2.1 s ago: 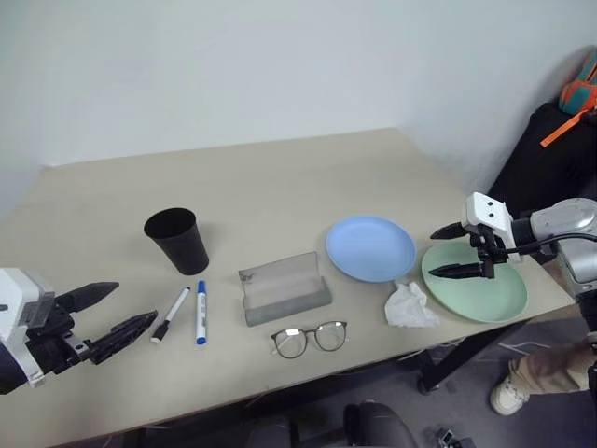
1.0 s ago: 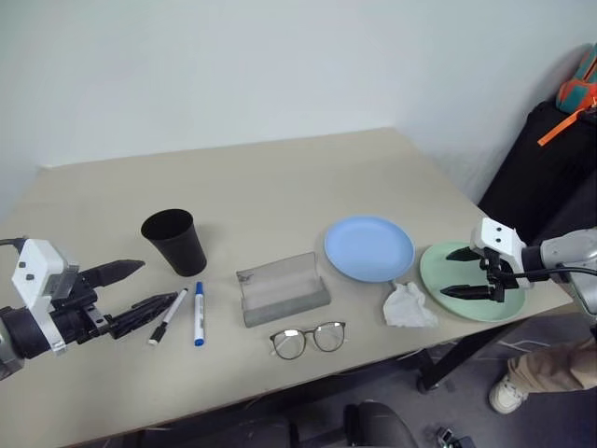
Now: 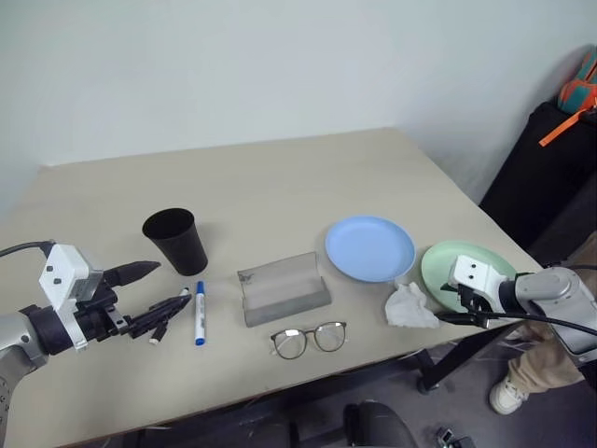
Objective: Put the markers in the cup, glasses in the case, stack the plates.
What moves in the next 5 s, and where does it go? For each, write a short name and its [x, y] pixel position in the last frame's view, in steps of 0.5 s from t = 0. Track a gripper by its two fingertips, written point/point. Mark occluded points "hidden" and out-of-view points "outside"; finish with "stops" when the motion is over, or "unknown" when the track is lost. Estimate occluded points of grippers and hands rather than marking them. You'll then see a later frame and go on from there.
green plate: [471, 279] [459, 266] [421, 251] [376, 235] [354, 236] [351, 242] [351, 245] [349, 245] [347, 245] stops
crumpled white tissue: [409, 307] [401, 302] [396, 302] [392, 303] [391, 303] [391, 303] [390, 303] [387, 303] [386, 302] [391, 302] [379, 293]
eyeglasses: [309, 339] [304, 336] [298, 338] [293, 341] [292, 342] [292, 342] [291, 342] [289, 341] [286, 341] stops
grey glasses case: [283, 288] [276, 287] [271, 289] [265, 292] [264, 292] [264, 292] [263, 292] [261, 292] [258, 291] stops
black-capped marker: [169, 316] [162, 317] [157, 321] [150, 325] [149, 326] [149, 326] [148, 326] [145, 326] [143, 326] stops
blue-capped marker: [200, 314] [194, 314] [188, 317] [181, 320] [180, 321] [180, 321] [179, 321] [176, 322] [174, 321] stops
left gripper: [161, 264]/[192, 296] [161, 264]/[192, 296] [163, 266]/[195, 298] [166, 267]/[197, 298] [161, 271]/[193, 301] [159, 272]/[192, 302] [158, 273]/[192, 303] [156, 277]/[190, 307] [159, 274]/[192, 305] stops
right gripper: [440, 287]/[434, 315] [442, 287]/[439, 294] [410, 273]/[407, 281] [372, 260]/[371, 268] [353, 263]/[352, 269] [349, 261]/[349, 276] [359, 255]/[361, 284] [395, 271]/[400, 298] [384, 285]/[387, 308] [389, 294]/[388, 306] [377, 286]/[378, 295]

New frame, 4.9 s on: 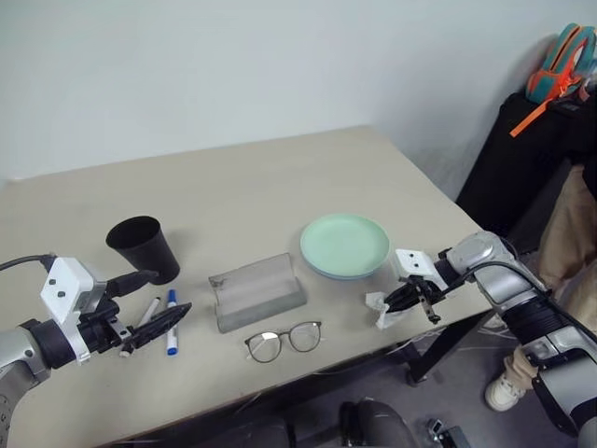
crumpled white tissue: [386, 308] [350, 231] [351, 235] [332, 254] [330, 253] [331, 253] stops
left gripper: [159, 273]/[192, 304] [163, 270]/[195, 301] [169, 272]/[201, 301] [234, 272]/[256, 310] [265, 290]/[276, 332] [272, 298]/[277, 340] [276, 302]/[275, 344] [280, 310]/[279, 347] [285, 318]/[282, 350] [290, 336]/[288, 351] [293, 339]/[292, 344]
right gripper: [384, 301]/[386, 311] [348, 226]/[344, 234] [347, 224]/[344, 239] [352, 217]/[354, 242] [349, 231]/[356, 257] [350, 233]/[356, 259] [350, 235]/[356, 261] stops

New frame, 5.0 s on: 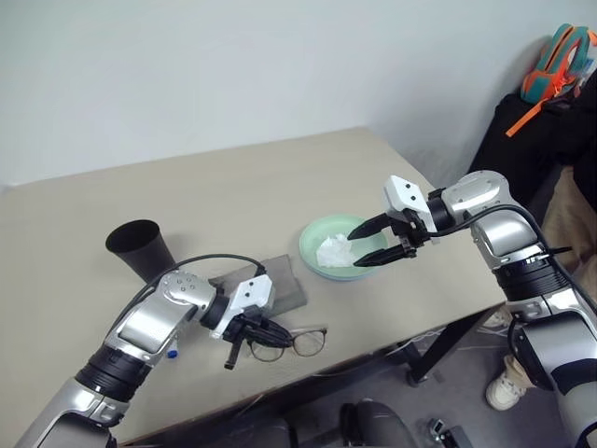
eyeglasses: [287, 343] [271, 286] [255, 293] [259, 305] [261, 308] [261, 308] [261, 308] hidden hidden hidden hidden
grey glasses case: [256, 295] [255, 295] [256, 296] [259, 297] [260, 298] [260, 298] [260, 298] [263, 304] [265, 311] stops
left gripper: [293, 339]/[292, 344] [274, 278]/[276, 286] [258, 287]/[260, 293] [262, 303]/[263, 309] [266, 288]/[268, 315] [262, 258]/[260, 261] [256, 261]/[254, 264] [265, 275]/[264, 279] [274, 291]/[273, 296] [245, 267]/[253, 273] [168, 288]/[207, 303]
right gripper: [347, 238]/[353, 264] [344, 241]/[351, 267] [343, 240]/[349, 267] [342, 239]/[348, 266] [340, 240]/[347, 266] [340, 240]/[345, 266] [339, 239]/[344, 266] [338, 239]/[343, 266] [337, 240]/[342, 266] [336, 244]/[342, 270] [333, 251]/[341, 278]

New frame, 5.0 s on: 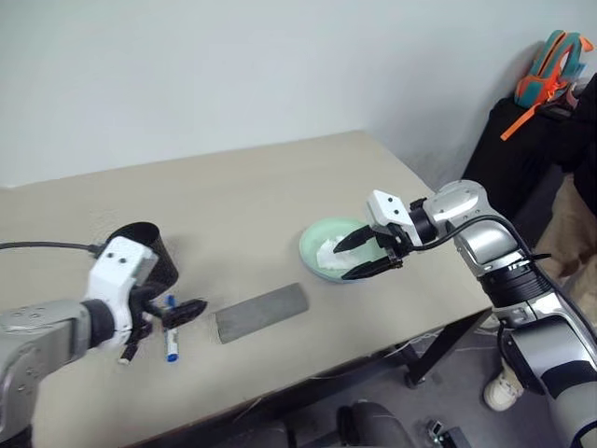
left gripper: [168, 288]/[207, 303] [119, 328]/[157, 331] [115, 333]/[151, 336] [121, 338]/[156, 341] [125, 334]/[160, 338] [135, 322]/[168, 326] [146, 310]/[176, 314] [149, 304]/[177, 309] [149, 308]/[176, 313] [148, 307]/[175, 311] [144, 307]/[171, 311]
right gripper: [333, 251]/[341, 278] [331, 251]/[339, 277] [331, 251]/[339, 277] [331, 251]/[339, 277] [331, 251]/[339, 277] [329, 250]/[337, 276] [328, 249]/[335, 275] [326, 248]/[333, 274] stops

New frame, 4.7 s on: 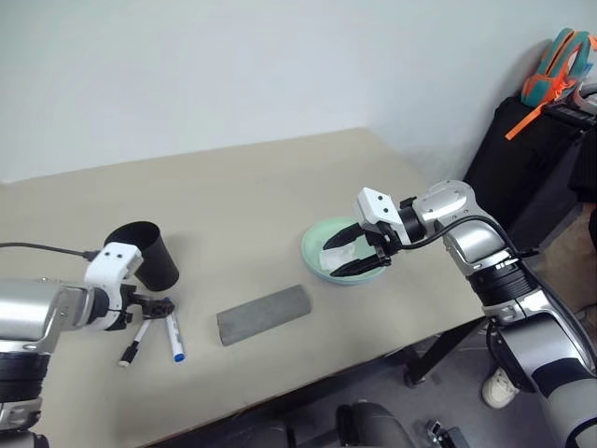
black-capped marker: [139, 335] [139, 335] [139, 336] [138, 337] [138, 337] [137, 338] [130, 342] [113, 338] [118, 303] [138, 220] [130, 176]
blue-capped marker: [173, 329] [176, 328] [183, 325] [194, 321] stops
left gripper: [146, 302]/[174, 306] [142, 309]/[169, 314] [145, 312]/[170, 318] [153, 310]/[177, 316] [151, 312]/[168, 316] [148, 314]/[155, 317] [141, 318]/[147, 320] [125, 313]/[130, 316] [129, 277]/[135, 281] [138, 195]/[145, 199] [121, 152]/[130, 154]
right gripper: [323, 248]/[329, 275] [322, 249]/[329, 276] [324, 247]/[331, 274] [329, 235]/[336, 262] [333, 223]/[340, 250] [334, 222]/[340, 249] [334, 222]/[340, 249] [334, 222]/[340, 250] [333, 223]/[340, 250] [331, 224]/[338, 251] [329, 225]/[335, 252]

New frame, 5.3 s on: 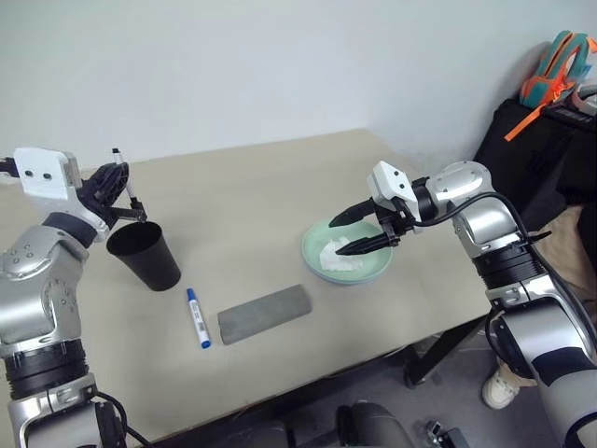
black-capped marker: [129, 189] [130, 209] hidden hidden hidden hidden hidden hidden hidden hidden hidden
left gripper: [117, 165]/[127, 166] [118, 187]/[128, 188] [112, 194]/[149, 199] [178, 204]/[214, 212] [195, 240]/[228, 247] [185, 267]/[215, 273] [175, 293]/[201, 300] [180, 303]/[205, 308] [183, 307]/[205, 311] [191, 307]/[203, 309] [194, 302]/[205, 304]

